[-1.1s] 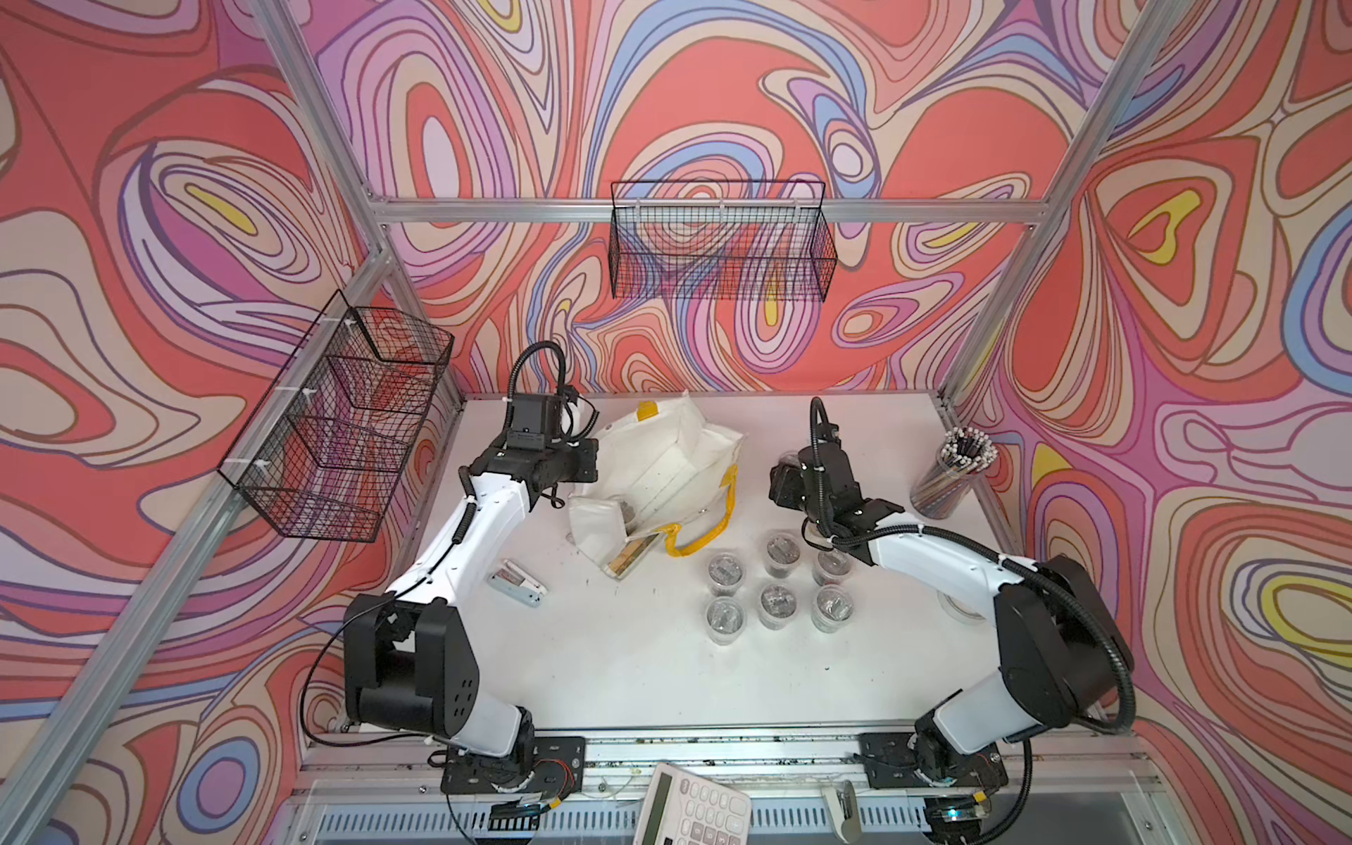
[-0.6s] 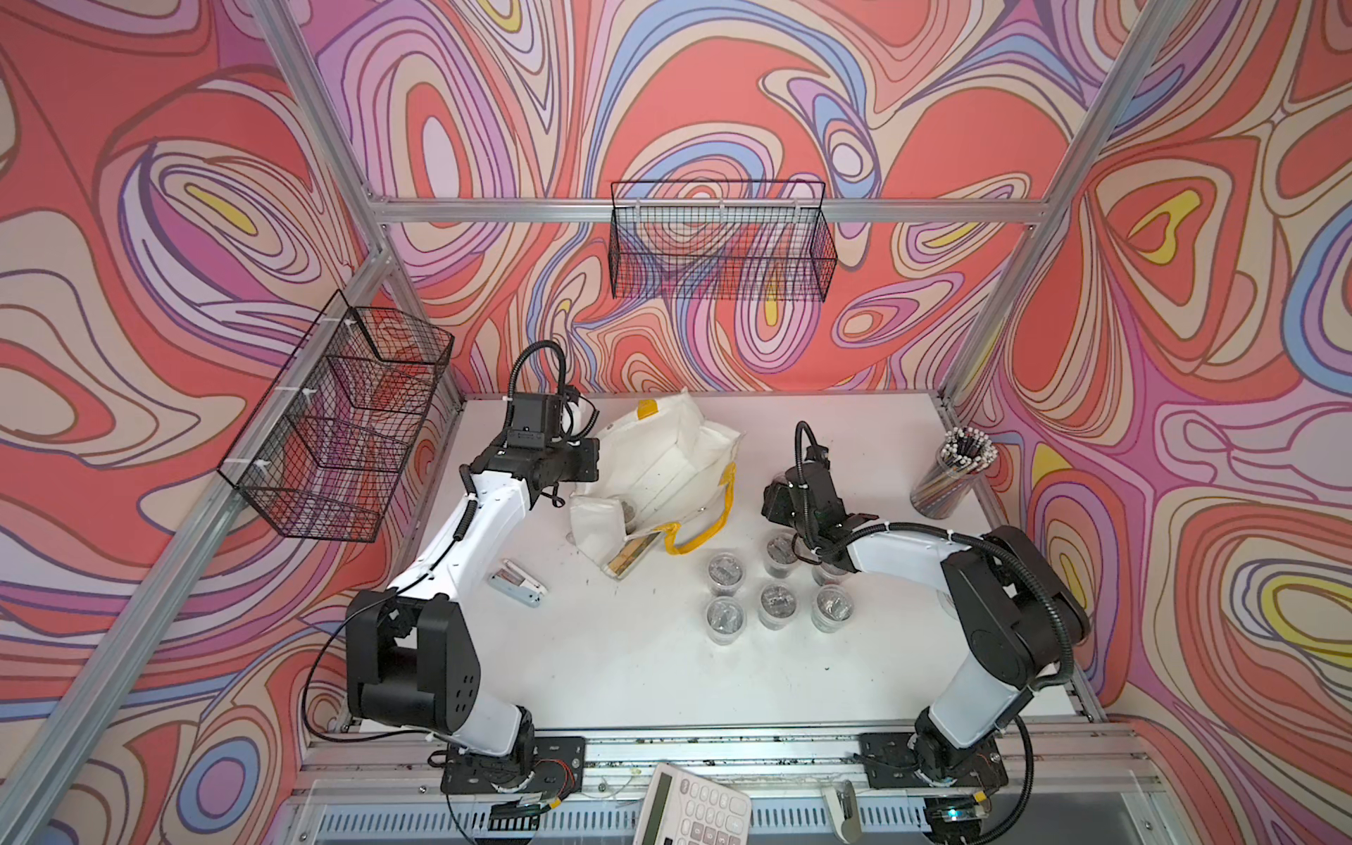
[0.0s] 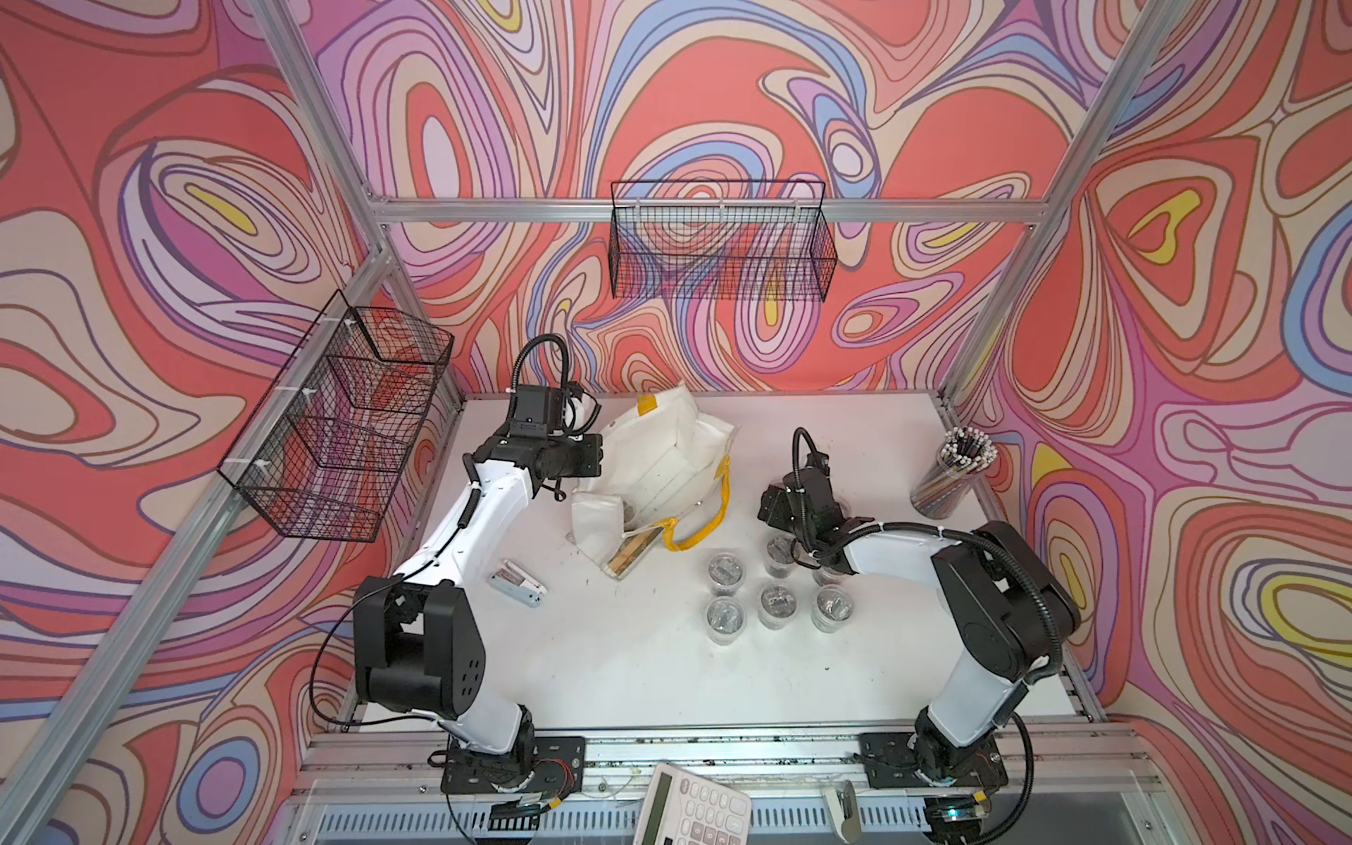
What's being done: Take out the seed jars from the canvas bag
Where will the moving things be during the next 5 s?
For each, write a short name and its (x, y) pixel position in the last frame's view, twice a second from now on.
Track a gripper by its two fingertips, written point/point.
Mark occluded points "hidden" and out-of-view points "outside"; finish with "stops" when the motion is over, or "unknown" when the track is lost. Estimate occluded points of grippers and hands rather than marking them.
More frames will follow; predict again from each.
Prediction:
right gripper: (760, 507)/(790, 488) (760, 461)/(780, 439) (765, 446)/(780, 425) (761, 439)/(776, 418) (694, 478)/(698, 454) (635, 508)/(632, 480) (613, 505)/(611, 477) (608, 509)/(608, 484) (604, 507)/(606, 481) (613, 495)/(615, 469) (622, 484)/(624, 457)

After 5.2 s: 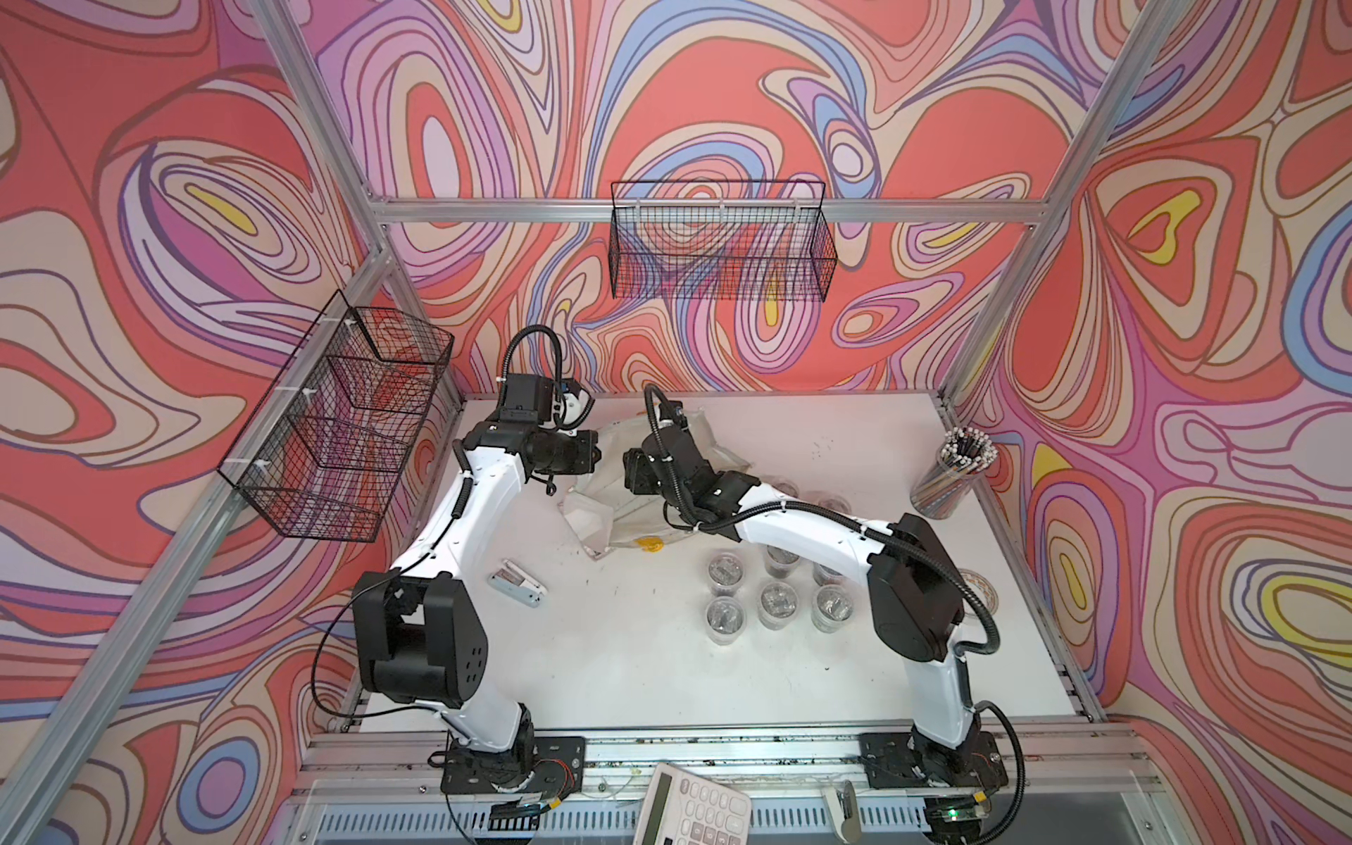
left gripper: (604, 454)/(604, 448) (590, 449)/(588, 443) (577, 454)/(575, 448) (577, 454)/(575, 448) (577, 454)/(575, 448) (577, 455)/(573, 442) (580, 447)/(570, 416) (543, 470)/(484, 455) (543, 505)/(481, 493) (556, 532)/(503, 519) (558, 513)/(507, 499)
right gripper: (625, 480)/(627, 452) (685, 461)/(690, 433) (736, 475)/(744, 448) (722, 501)/(737, 478) (718, 514)/(737, 492) (714, 515)/(736, 493) (721, 482)/(735, 455) (818, 441)/(873, 415) (850, 469)/(917, 456) (857, 506)/(922, 508) (849, 496)/(917, 501)

